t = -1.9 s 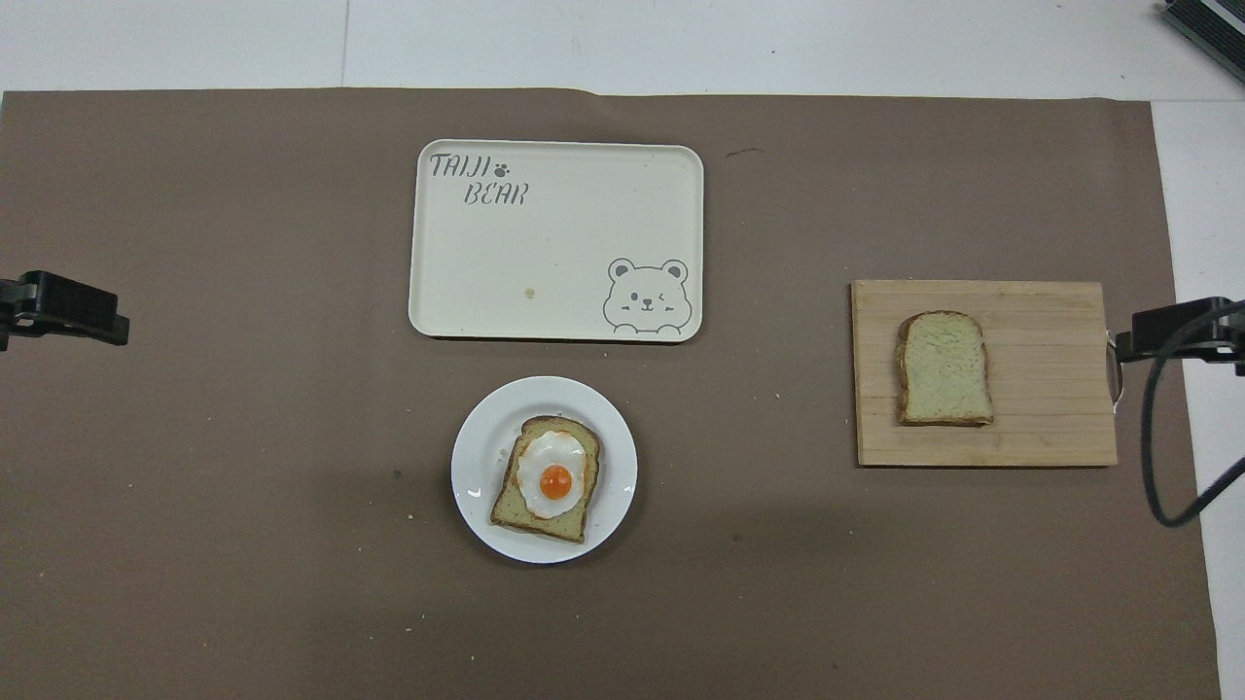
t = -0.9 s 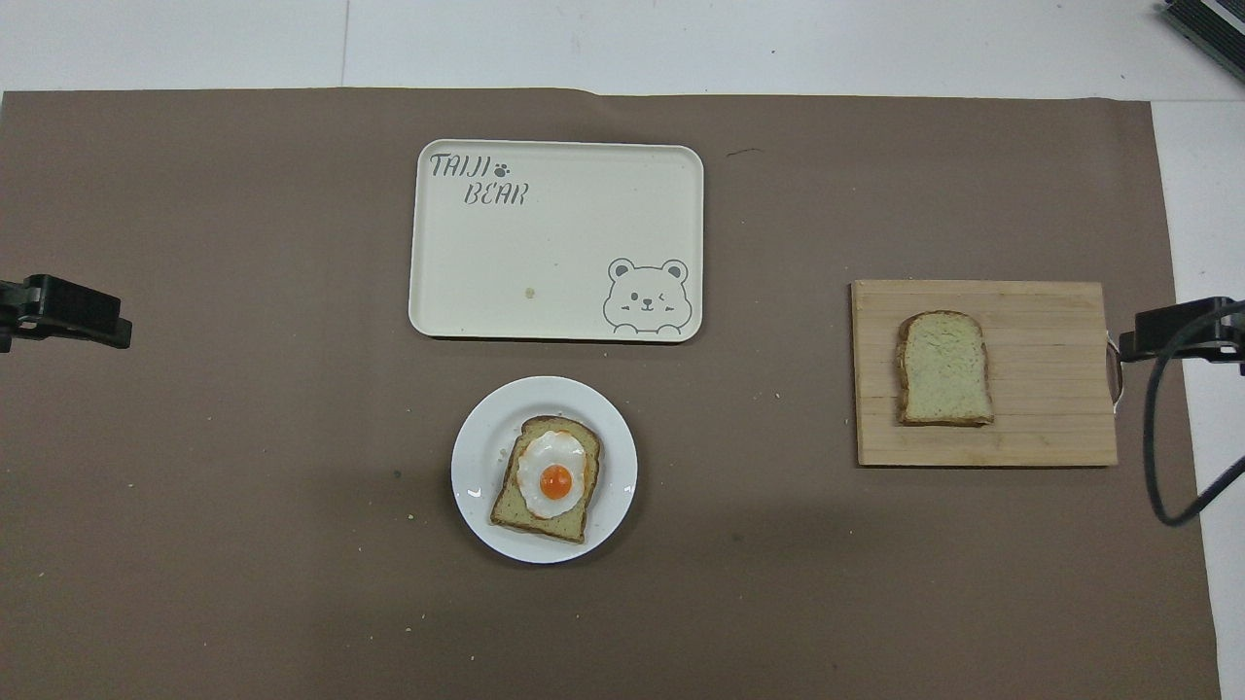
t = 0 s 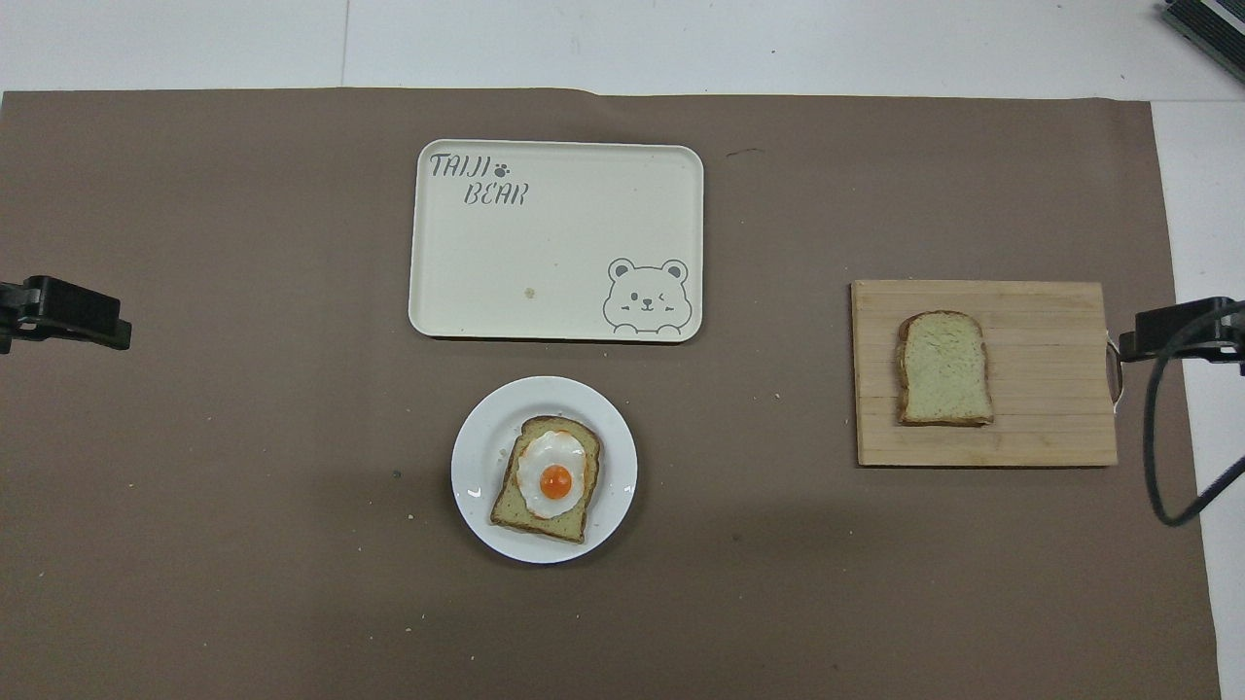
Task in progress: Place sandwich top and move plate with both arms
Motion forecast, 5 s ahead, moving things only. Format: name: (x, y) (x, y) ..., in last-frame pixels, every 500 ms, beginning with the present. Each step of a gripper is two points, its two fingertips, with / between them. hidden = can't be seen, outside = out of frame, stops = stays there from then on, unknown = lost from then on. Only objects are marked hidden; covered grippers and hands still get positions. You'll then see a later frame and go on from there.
robot's left gripper: (116, 336)/(4, 341) (113, 336)/(1, 341) (121, 335)/(9, 338) (123, 335)/(11, 338) (118, 334)/(6, 338) (116, 334)/(4, 338) (133, 335)/(22, 337) (145, 336)/(38, 338) stops
robot's right gripper: outside/(1143, 346) outside/(1143, 346) outside/(1143, 346) outside/(1143, 346) outside/(1143, 346) (1243, 345)/(1129, 335) (1173, 328)/(1073, 331) (1100, 310)/(1019, 317) (1042, 323)/(974, 330) (1024, 347)/(962, 353) (997, 359)/(963, 362)

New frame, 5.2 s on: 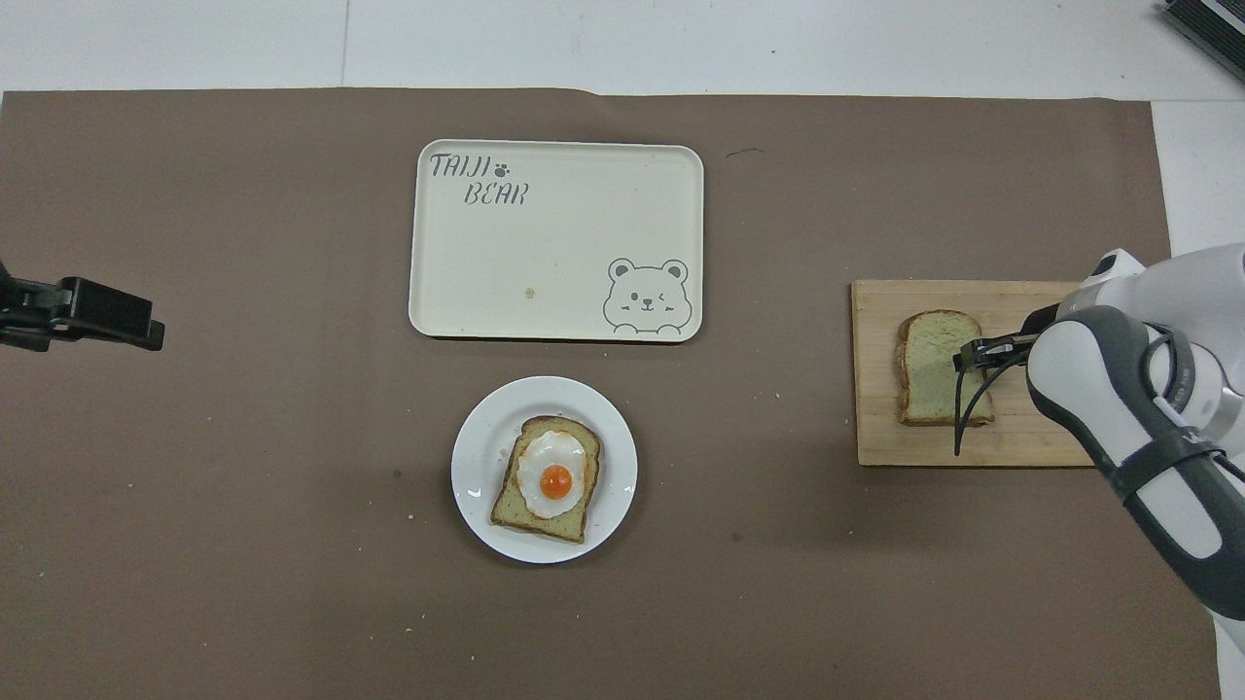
plain bread slice: (945, 367) (945, 367) (947, 366) (948, 373) (892, 389) (790, 405) (716, 429) (614, 462) (568, 477) (554, 482) (552, 482)
robot's left gripper: (151, 336)/(44, 339) (155, 338)/(49, 341) (159, 341)/(54, 343) (166, 340)/(62, 343) (173, 342)/(72, 344) (176, 346)/(90, 343) (202, 356)/(140, 349) (227, 364)/(175, 354) (229, 363)/(178, 354) (231, 363)/(180, 354) (296, 378)/(258, 367)
robot's right gripper: (993, 359)/(970, 361) (987, 359)/(983, 359) (987, 359)/(983, 360) (1000, 360)/(996, 361) (935, 372)/(931, 373) (824, 397)/(819, 397) (728, 429)/(723, 430) (639, 464)/(634, 465) (595, 478)/(590, 479) (596, 469)/(591, 469) (616, 458)/(573, 465)

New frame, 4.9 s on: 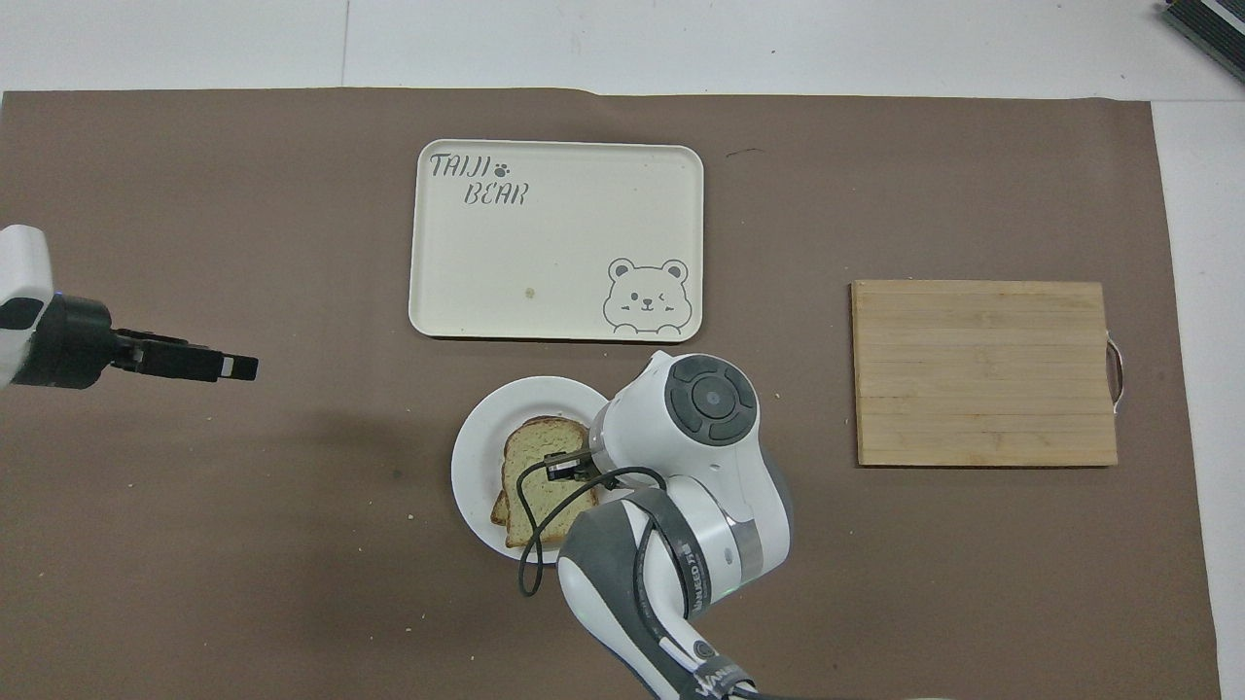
plain bread slice: (552, 482) (552, 482) (552, 482) (552, 482) (553, 484) (554, 489) (547, 462) (530, 350) (547, 276) (554, 224) (556, 222)
round white plate: (543, 469) (543, 469) (543, 469) (543, 469) (544, 469) (546, 471) (537, 443) (518, 337) (534, 266) (539, 214) (541, 214)
toasted bread slice: (547, 478) (547, 478) (547, 478) (547, 478) (547, 479) (548, 479) (539, 453) (520, 349) (536, 278) (542, 228) (547, 226)
robot's left gripper: (273, 373)/(232, 361) (377, 392)/(343, 380) (447, 449)/(413, 443) (464, 471)/(444, 468) (485, 481)/(470, 478) (481, 476)/(479, 475) (460, 426)/(459, 426) (445, 344)/(443, 345) (464, 276)/(462, 278) (471, 233)/(470, 235) (479, 232)/(478, 233)
robot's right gripper: (607, 465)/(578, 470) (665, 413)/(593, 426) (762, 366)/(684, 380) (869, 344)/(783, 354) (1008, 338)/(912, 336) (1113, 343)/(1008, 341) outside/(1135, 329) outside/(1154, 340) outside/(1137, 348) (1234, 360)/(1117, 359) (1239, 353)/(1121, 352)

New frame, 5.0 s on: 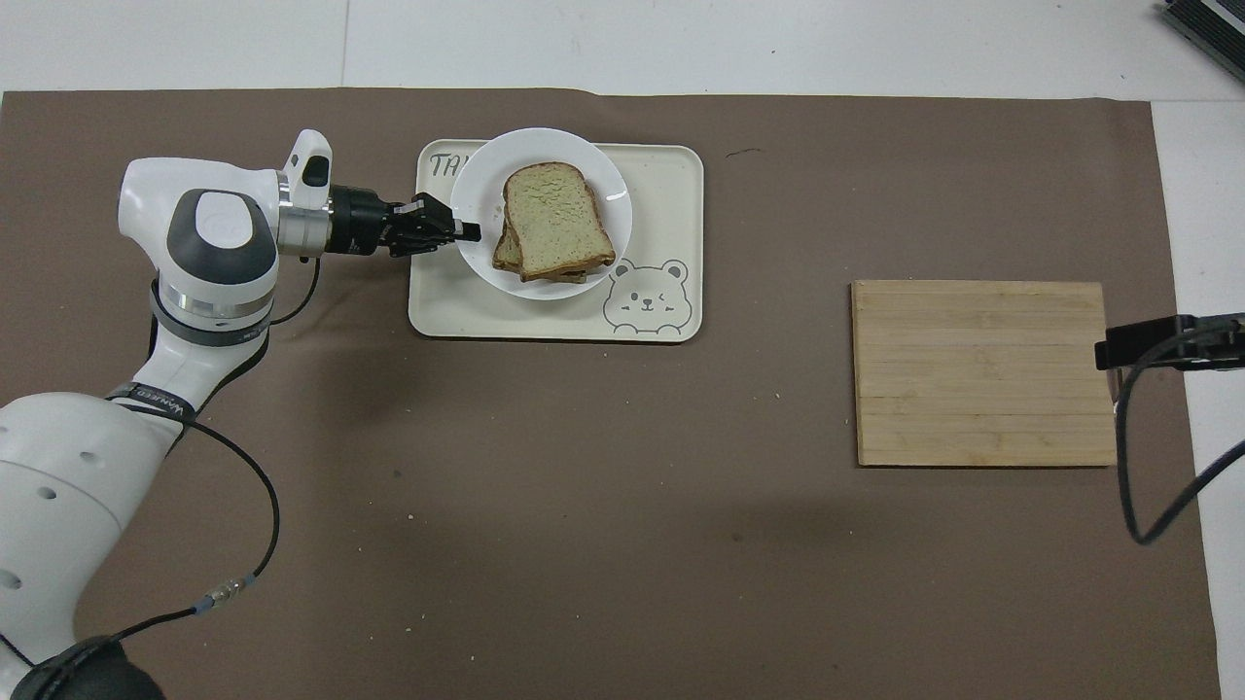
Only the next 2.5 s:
robot's left gripper: (480, 232)/(478, 233) (480, 216)/(461, 235) (410, 185)/(363, 215) (309, 212)/(235, 226) (210, 267)/(112, 276) (139, 313)/(29, 317)

